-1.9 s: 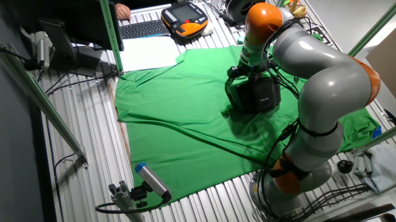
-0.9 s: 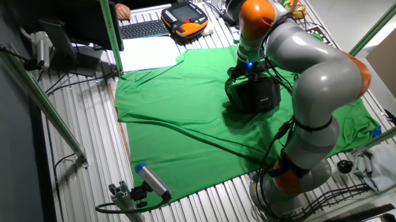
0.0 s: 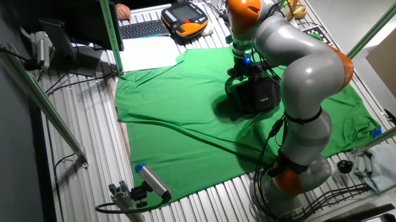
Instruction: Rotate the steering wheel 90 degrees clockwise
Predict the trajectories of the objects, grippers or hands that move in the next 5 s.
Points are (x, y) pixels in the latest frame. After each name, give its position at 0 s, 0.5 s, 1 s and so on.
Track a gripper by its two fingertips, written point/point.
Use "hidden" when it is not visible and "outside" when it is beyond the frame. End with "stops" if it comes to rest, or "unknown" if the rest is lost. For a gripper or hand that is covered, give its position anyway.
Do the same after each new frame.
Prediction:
gripper: (239, 79)/(239, 79) (239, 79)/(239, 79) (239, 79)/(239, 79) (239, 79)/(239, 79) (239, 79)/(239, 79) (239, 79)/(239, 79) (239, 79)/(239, 79) (239, 79)/(239, 79) (241, 75)/(241, 75) (248, 64)/(248, 64) (259, 55)/(259, 54)

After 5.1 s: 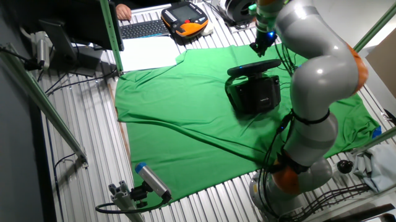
gripper: (259, 55)/(260, 55) (258, 57)/(266, 53) (259, 57)/(267, 53) (258, 61)/(266, 58) (255, 61)/(264, 60) (261, 58)/(265, 58) (263, 57)/(263, 57) (261, 59)/(264, 60) (258, 58)/(268, 62) (257, 57)/(269, 64) (257, 60)/(267, 69)

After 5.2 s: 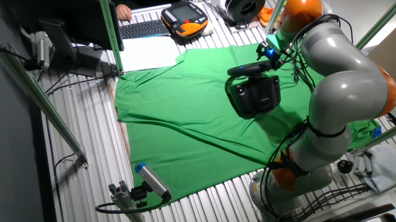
gripper: (258, 60)/(267, 69) (258, 62)/(263, 70) (258, 63)/(262, 71) (258, 65)/(260, 70) (255, 67)/(257, 73) (252, 69)/(254, 75) (250, 69)/(252, 74) (248, 70)/(250, 76) (247, 71)/(248, 77) (245, 71)/(246, 77) (243, 71)/(244, 77)

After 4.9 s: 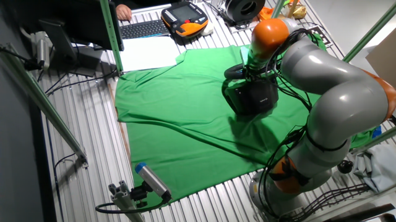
gripper: (243, 71)/(244, 77) (241, 72)/(243, 78) (240, 72)/(241, 77) (239, 72)/(240, 78) (238, 73)/(239, 79) (237, 73)/(238, 79) (236, 73)/(237, 79) (235, 74)/(236, 80) stops

